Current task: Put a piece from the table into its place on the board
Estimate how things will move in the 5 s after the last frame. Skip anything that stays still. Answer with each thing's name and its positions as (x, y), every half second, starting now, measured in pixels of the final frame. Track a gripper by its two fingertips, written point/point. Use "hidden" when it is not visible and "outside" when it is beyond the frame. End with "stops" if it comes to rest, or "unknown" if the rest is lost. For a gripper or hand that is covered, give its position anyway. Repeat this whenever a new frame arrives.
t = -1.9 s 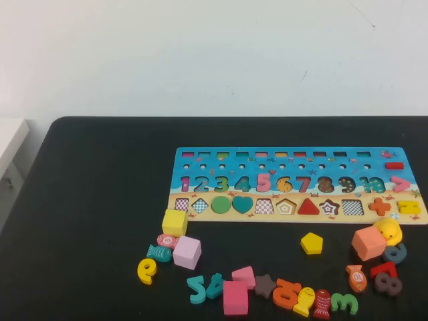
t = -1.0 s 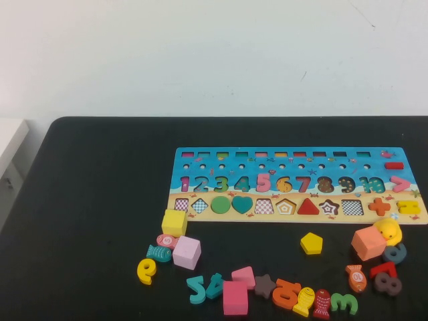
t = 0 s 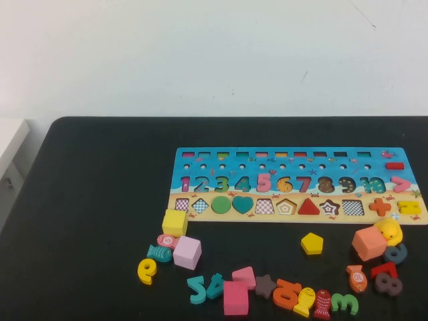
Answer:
yellow pentagon piece: (312, 243) (312, 243) (312, 243) (312, 243) (312, 243) (312, 243) (312, 243) (312, 243) (301, 215) (293, 207) (288, 206)
robot's right gripper: outside outside outside (410, 202)/(411, 202) (312, 231)/(321, 226) (305, 225)/(326, 216) (301, 240)/(323, 234) (300, 243)/(322, 237) (294, 221)/(313, 214) (281, 195)/(297, 186) (280, 208)/(296, 199)

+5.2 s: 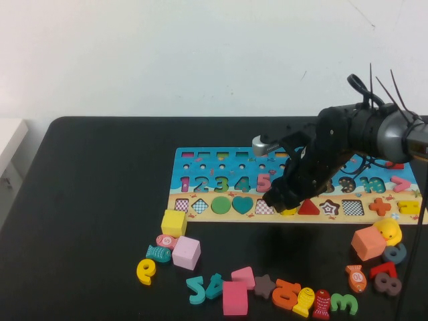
robot's right gripper: (278, 206)/(294, 197) (278, 201)/(296, 196) (278, 201)/(297, 197) (277, 203)/(296, 198) (277, 205)/(297, 200) (272, 204)/(298, 198) (307, 133)/(309, 131) (386, 40)/(387, 39) (400, 35)/(401, 34) outside outside

